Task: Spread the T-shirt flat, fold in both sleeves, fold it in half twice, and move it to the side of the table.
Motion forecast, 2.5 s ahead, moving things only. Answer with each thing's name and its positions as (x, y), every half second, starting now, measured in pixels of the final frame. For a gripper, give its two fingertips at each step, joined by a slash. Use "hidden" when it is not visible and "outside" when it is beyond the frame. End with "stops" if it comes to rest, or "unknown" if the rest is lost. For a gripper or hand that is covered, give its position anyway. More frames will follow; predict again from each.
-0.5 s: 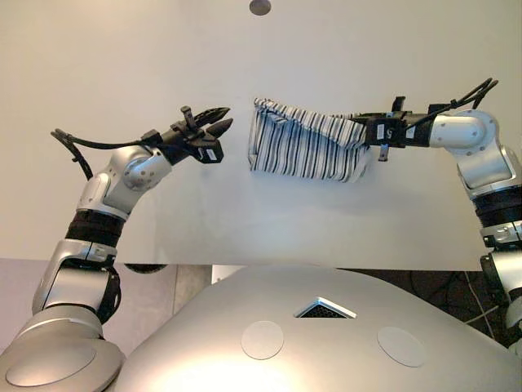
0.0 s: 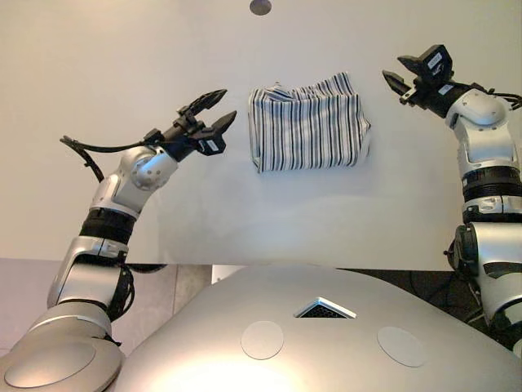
striped T-shirt: (308, 127) (308, 127) (385, 110) (462, 92) stops
left gripper: (227, 90)/(237, 111) (187, 24)/(219, 46) (176, 14)/(210, 36) (166, 4)/(201, 25) (129, 0)/(166, 2) (156, 0)/(199, 0)
right gripper: (383, 70)/(397, 57) (315, 67)/(326, 47) (396, 82)/(403, 69) (477, 98)/(480, 90) outside (346, 0)/(383, 0)

